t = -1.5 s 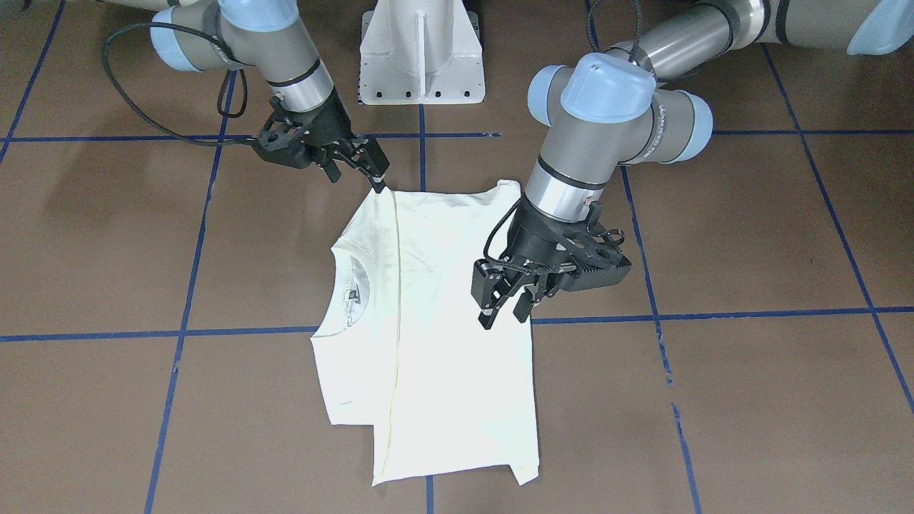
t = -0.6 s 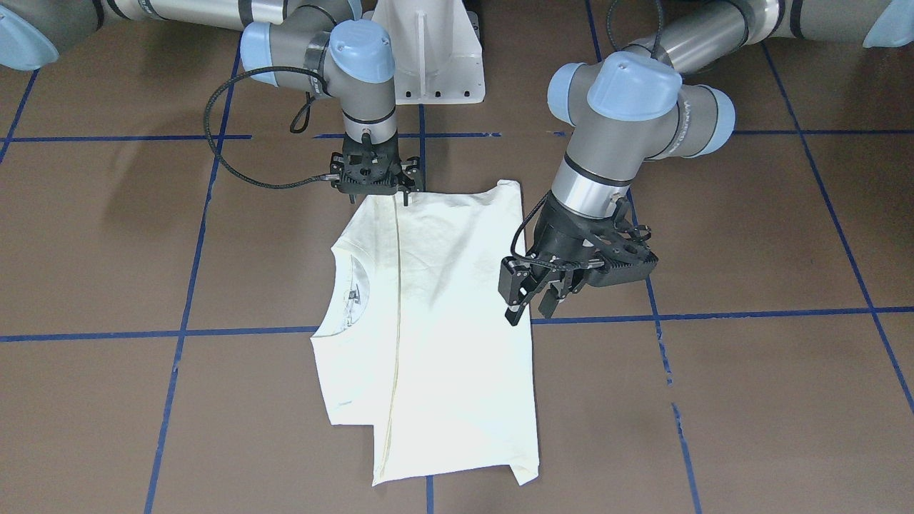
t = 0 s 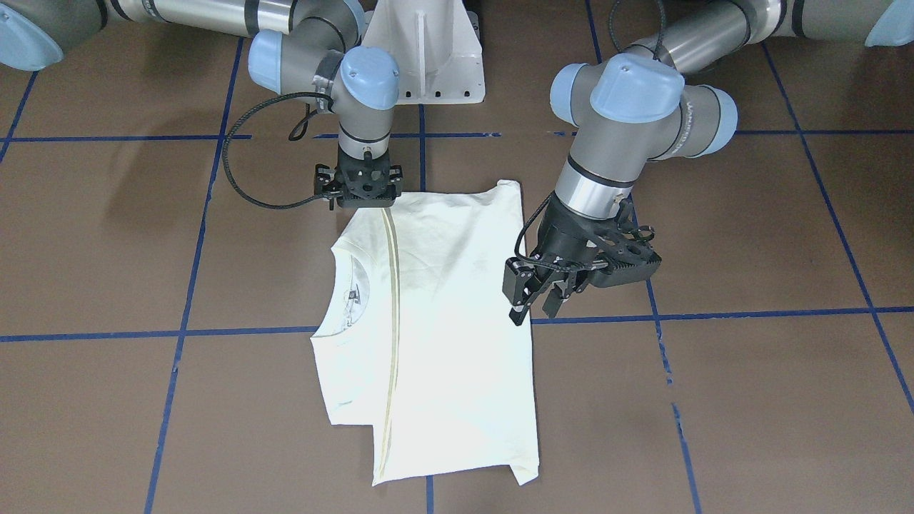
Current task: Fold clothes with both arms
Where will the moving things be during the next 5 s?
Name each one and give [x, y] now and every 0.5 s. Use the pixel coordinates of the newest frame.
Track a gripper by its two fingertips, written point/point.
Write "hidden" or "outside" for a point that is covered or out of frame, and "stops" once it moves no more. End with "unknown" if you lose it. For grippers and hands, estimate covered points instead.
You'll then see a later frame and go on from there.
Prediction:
white t-shirt: [434, 333] [434, 333] [433, 334] [433, 334] [433, 334] [431, 331] [426, 321] [420, 310] [416, 304] [413, 299] [410, 290]
robot's left gripper: [546, 316]/[515, 322] [545, 315]/[514, 322] [544, 313]/[512, 319] [548, 313]/[517, 319] [549, 313]/[518, 320] [549, 313]/[518, 320] [548, 313]/[518, 320] [545, 280]/[517, 287] [520, 188]/[498, 194] [504, 165]/[482, 173] [500, 169]/[484, 175]
robot's right gripper: [378, 208]/[333, 209] [339, 191]/[291, 194] [375, 201]/[331, 194] [387, 205]/[362, 195] [380, 203]/[361, 195] [378, 202]/[363, 195] [377, 192]/[375, 191] [371, 176]/[370, 175] [360, 162]/[359, 162] stops

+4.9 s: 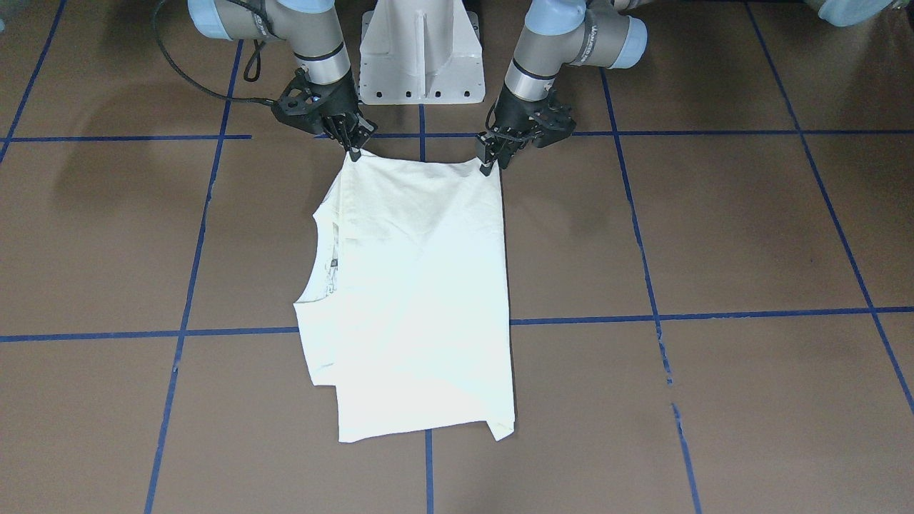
white t-shirt: [411, 296] [406, 271] [401, 247] [397, 239] [395, 248] [393, 264] [390, 279] [387, 294] stops
robot's left gripper: [500, 168]/[483, 175] [492, 170]/[490, 171] [502, 146]/[500, 146] [485, 126]/[484, 126] [485, 161]/[483, 161] [469, 231]/[467, 231] [454, 277]/[452, 278] [466, 304]/[464, 305] [475, 310]/[460, 313] [472, 309]/[457, 312] [451, 310]/[451, 310]
robot's right gripper: [356, 161]/[355, 161] [357, 159]/[356, 158] [353, 123]/[352, 123] [351, 96]/[349, 96] [333, 139]/[331, 138] [310, 211]/[308, 210] [303, 263]/[301, 263] [300, 297]/[299, 296] [298, 307]/[296, 306] [315, 310]/[276, 292] [330, 293]/[283, 275]

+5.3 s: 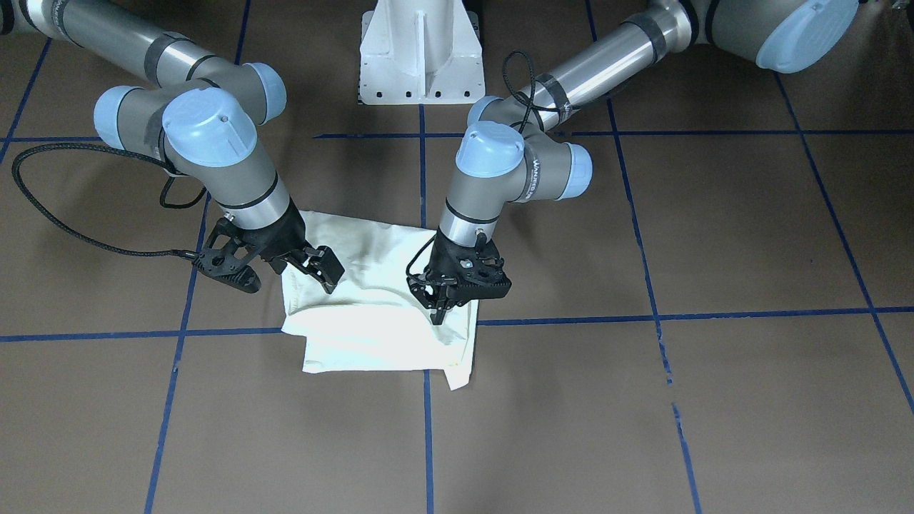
white t-shirt: [381, 297] [381, 297] [385, 297] [396, 297] [407, 297] [416, 297] [416, 297] [416, 297] [416, 297] [412, 300] [410, 303]
robot's left gripper: [435, 322]/[435, 322] [438, 356]/[438, 356] [444, 306]/[443, 306] [449, 268]/[449, 268] [478, 275]/[478, 275] [511, 294]/[511, 294] [551, 288]/[551, 288] [574, 278]/[574, 278] [593, 265]/[593, 265] stops
robot's right gripper: [331, 290]/[285, 272] [331, 284]/[286, 267] [332, 282]/[287, 265] [335, 279]/[290, 263] [336, 278]/[290, 261] [343, 276]/[297, 260] [381, 271]/[337, 253] [412, 274]/[398, 268] [433, 294]/[433, 294] [401, 337]/[401, 337] [354, 382]/[354, 382]

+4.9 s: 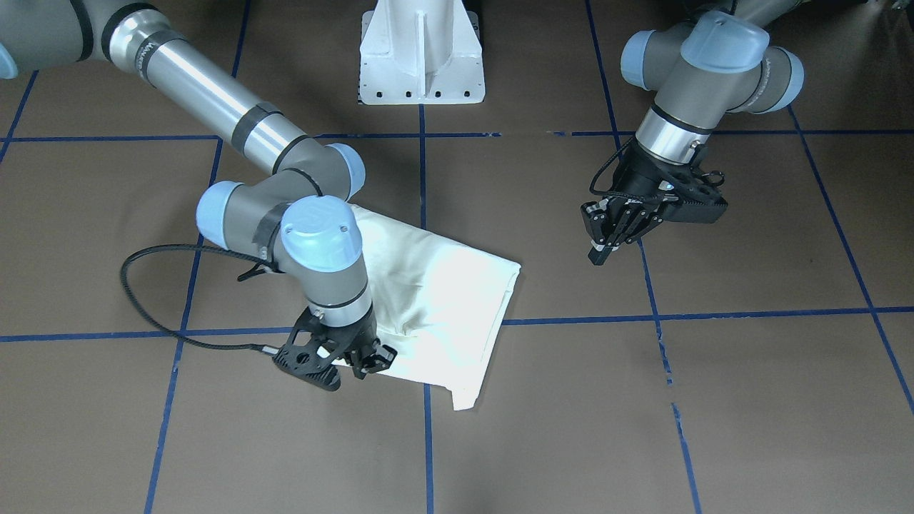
robot's left gripper: [594, 263]/[593, 263] [596, 264]/[596, 264] [677, 265]/[677, 265] [835, 251]/[834, 251] outside outside outside outside outside outside outside
robot's right gripper: [362, 375]/[362, 375] [318, 385]/[318, 385] [138, 368]/[138, 368] outside outside outside outside stops

